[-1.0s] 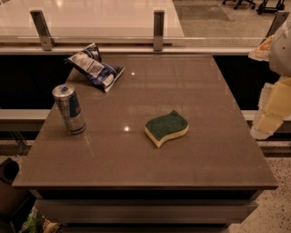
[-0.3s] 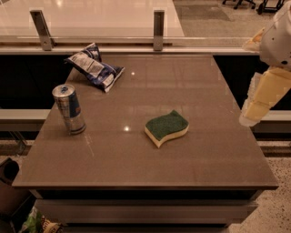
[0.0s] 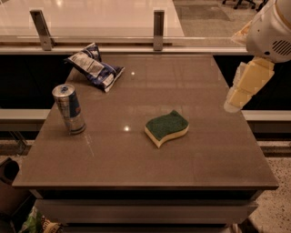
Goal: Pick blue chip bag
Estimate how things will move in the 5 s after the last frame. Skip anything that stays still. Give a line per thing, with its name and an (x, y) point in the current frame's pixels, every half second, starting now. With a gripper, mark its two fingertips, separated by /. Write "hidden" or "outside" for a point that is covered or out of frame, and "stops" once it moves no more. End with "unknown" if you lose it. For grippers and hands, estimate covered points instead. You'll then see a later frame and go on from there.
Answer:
robot gripper: (230, 108)/(233, 39) (204, 93)/(209, 30) (179, 81)/(185, 23) (158, 72)/(171, 18) (140, 63)/(162, 15) (137, 62)/(160, 15) (134, 61)/(157, 16) (117, 59)/(139, 19) (100, 59)/(120, 23) (90, 63)/(110, 30) (82, 69)/(102, 37)

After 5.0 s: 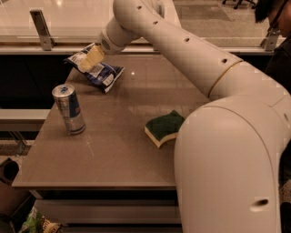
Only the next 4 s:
blue chip bag: (95, 68) (95, 68) (94, 68) (93, 67) (93, 68) (94, 67) (94, 62) (98, 51) (106, 38)
robot gripper: (82, 69)/(102, 37) (76, 73)/(96, 44) (76, 75)/(92, 49) (78, 74)/(91, 51) (80, 71)/(88, 56) (83, 66)/(86, 58) (85, 59)/(87, 53) (88, 48)/(92, 41) (97, 35)/(100, 29)

